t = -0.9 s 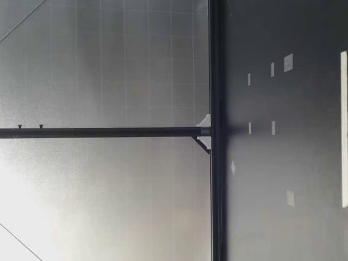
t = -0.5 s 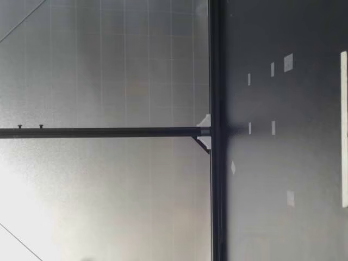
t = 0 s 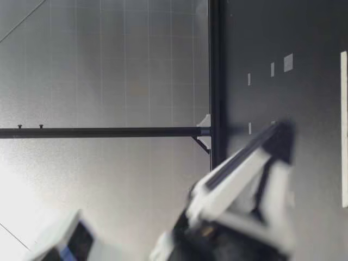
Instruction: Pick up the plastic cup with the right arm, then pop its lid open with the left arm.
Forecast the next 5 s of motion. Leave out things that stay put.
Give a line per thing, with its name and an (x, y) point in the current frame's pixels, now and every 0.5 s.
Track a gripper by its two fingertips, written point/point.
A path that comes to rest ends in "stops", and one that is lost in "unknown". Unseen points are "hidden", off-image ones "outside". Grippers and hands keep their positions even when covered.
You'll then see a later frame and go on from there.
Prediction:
clear plastic cup with lid: hidden hidden hidden hidden hidden hidden hidden (320, 8) (200, 12) (206, 50) (244, 50)
left gripper: (290, 123)/(282, 123) (338, 49)/(330, 47) (344, 36)/(341, 37) (347, 30)/(347, 31) (347, 33)/(347, 34) (339, 40)/(339, 41) (318, 50)/(315, 51) (296, 60)/(292, 61) (197, 97)/(238, 109) (130, 76)/(215, 76) (136, 77)/(218, 77)
right gripper: outside outside outside outside outside outside outside outside (220, 4)/(202, 8) (228, 47)/(206, 44) (273, 61)/(247, 54)

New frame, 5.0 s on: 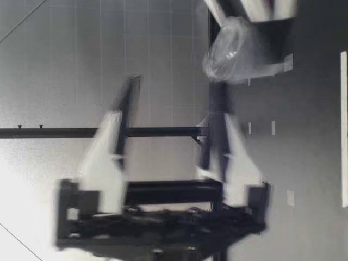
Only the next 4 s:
clear plastic cup with lid: (244, 50) (251, 21) (135, 8) (158, 14) (161, 17) (165, 19) (167, 22) stops
left gripper: (136, 77)/(218, 77) (131, 79)/(196, 86) (167, 138)/(165, 135) (207, 154)/(193, 145) (203, 149)/(189, 142) (199, 145)/(185, 139) (194, 140)/(180, 134) stops
right gripper: (273, 61)/(247, 54) (276, 24)/(258, 30) (151, 16)/(145, 16) (175, 19)/(169, 20) (179, 22)/(173, 23) (183, 25)/(177, 27) (186, 28)/(180, 29) stops

